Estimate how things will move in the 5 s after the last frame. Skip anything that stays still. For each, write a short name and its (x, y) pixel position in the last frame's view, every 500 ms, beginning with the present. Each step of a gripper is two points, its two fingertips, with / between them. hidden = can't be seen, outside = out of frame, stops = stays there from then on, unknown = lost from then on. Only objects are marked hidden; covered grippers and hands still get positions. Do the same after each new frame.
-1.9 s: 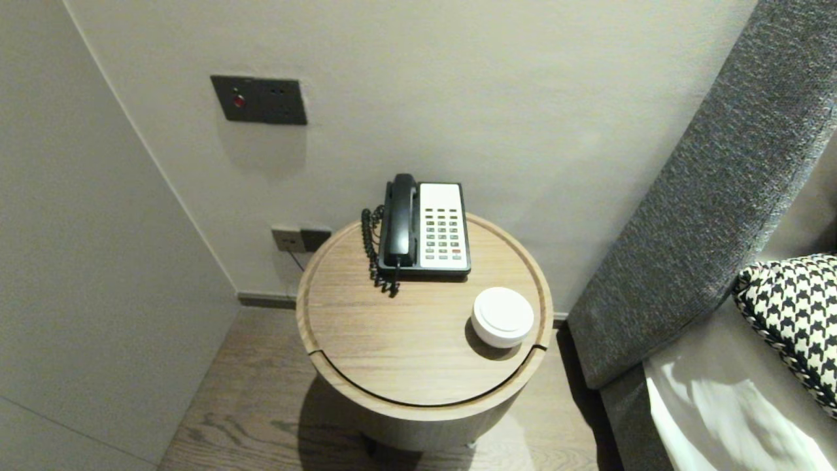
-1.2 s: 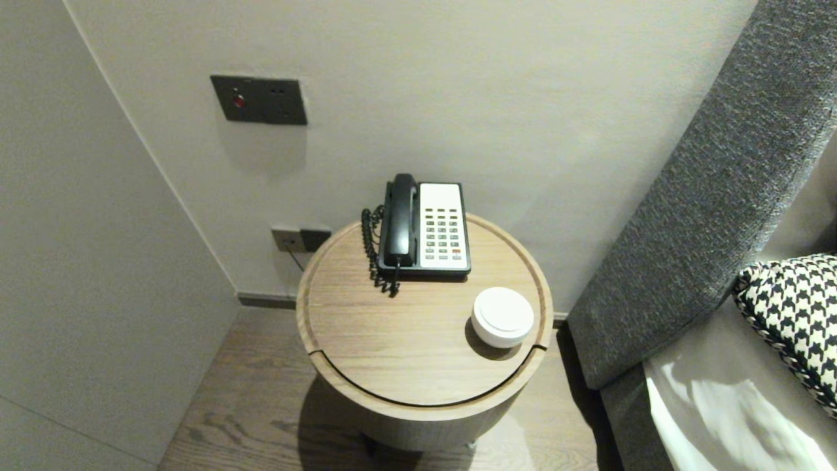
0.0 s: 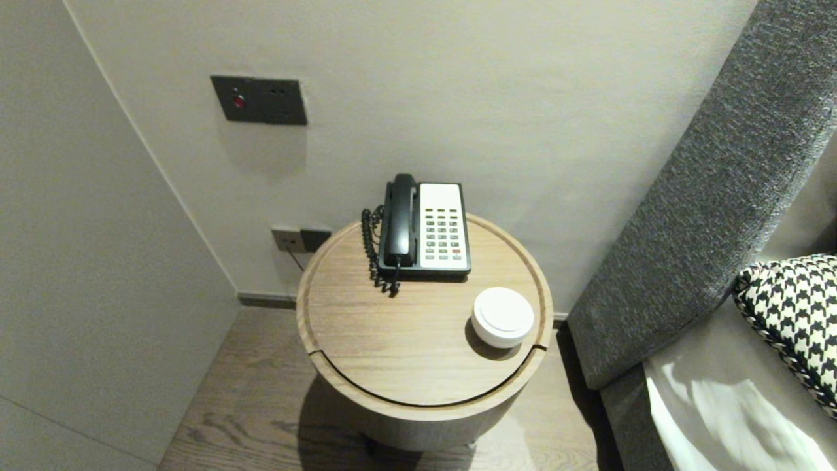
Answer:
robot's right gripper: outside outside outside (831, 438)/(833, 438) (686, 417)/(688, 417) (580, 384)/(582, 384) (523, 370)/(525, 369) (486, 385)/(488, 385) (486, 392)/(488, 391) (506, 412)/(508, 412) (511, 398)/(513, 397)

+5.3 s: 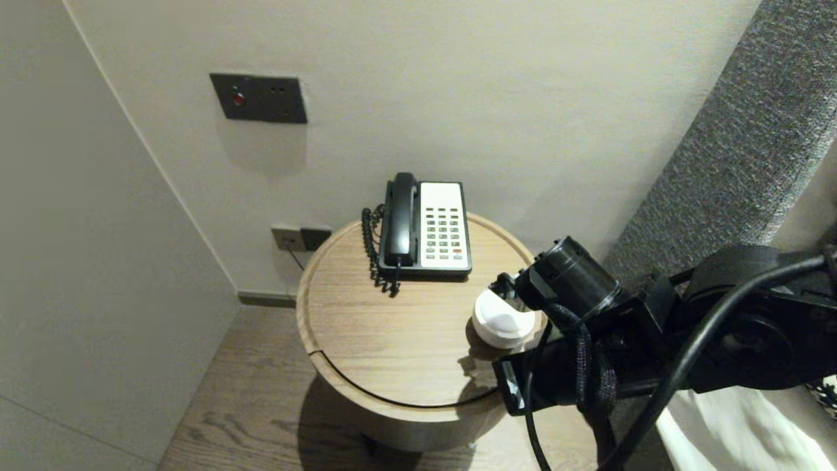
curved wooden drawer: (424, 379) (424, 381) (425, 390) (426, 411) (427, 435) (430, 449) (431, 456) stops
robot's right gripper: (503, 383)/(505, 382) (494, 381)/(496, 381) (506, 395)/(509, 394) (519, 412)/(521, 412) (539, 436)/(541, 435) (547, 461)/(550, 460) outside outside outside outside (549, 442)/(551, 440)

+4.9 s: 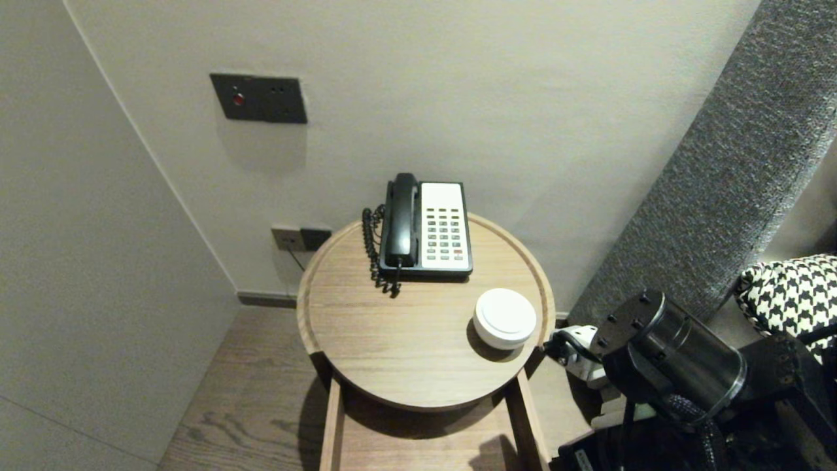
robot's right gripper: (554, 462)/(557, 461) (548, 354)/(550, 354) (568, 313)/(571, 313) (537, 286)/(539, 286) (526, 295)/(557, 293) (503, 305)/(561, 298) (493, 311)/(559, 300) (482, 316)/(551, 303) (479, 321)/(547, 305) stops

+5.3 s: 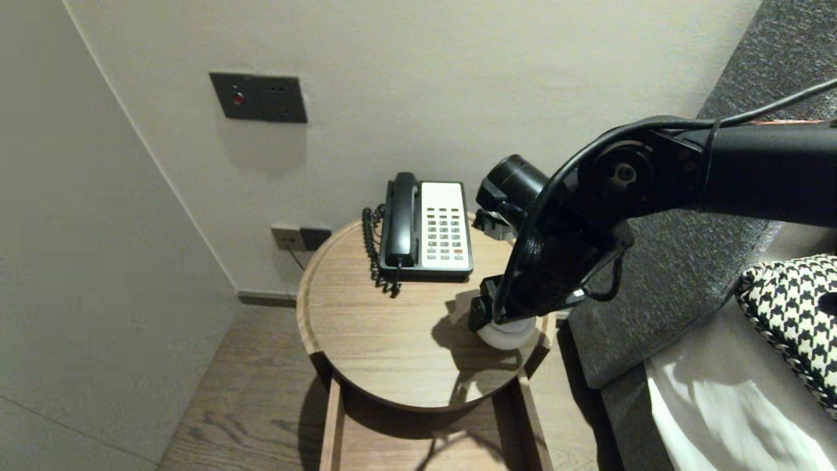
white round container: (504, 319) (504, 319) (504, 319) (506, 316) (505, 311) (488, 347) (476, 421) hidden hidden hidden hidden
robot's right gripper: (473, 327)/(540, 308) (469, 332)/(533, 312) (470, 333)/(530, 314) (475, 330)/(525, 315) (473, 318)/(527, 303) (451, 355)/(510, 327) (442, 469)/(499, 410) outside/(496, 459) outside outside outside

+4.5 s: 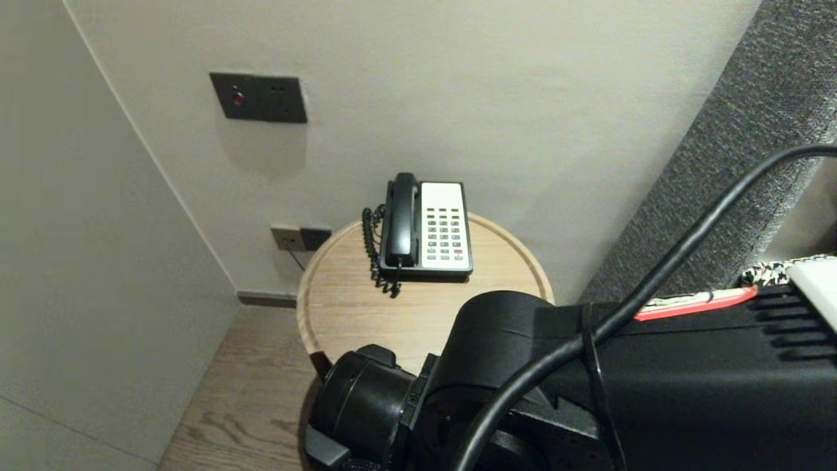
robot's right gripper: outside outside outside outside outside/(422, 468) stops

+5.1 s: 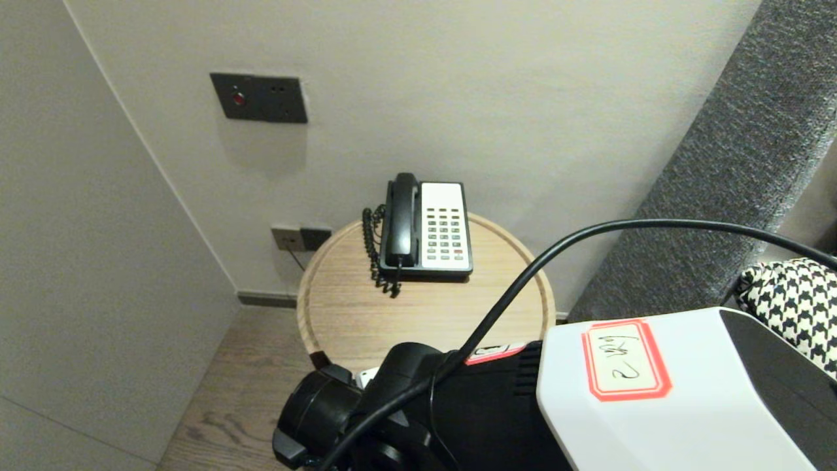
robot's right gripper: outside/(426, 463) outside/(427, 460) outside/(426, 459) outside/(427, 462) outside/(427, 460) outside/(432, 453) (362, 469)/(436, 446) (368, 465)/(449, 440) (395, 466)/(483, 440) (460, 438)/(552, 423) (581, 434)/(614, 434)

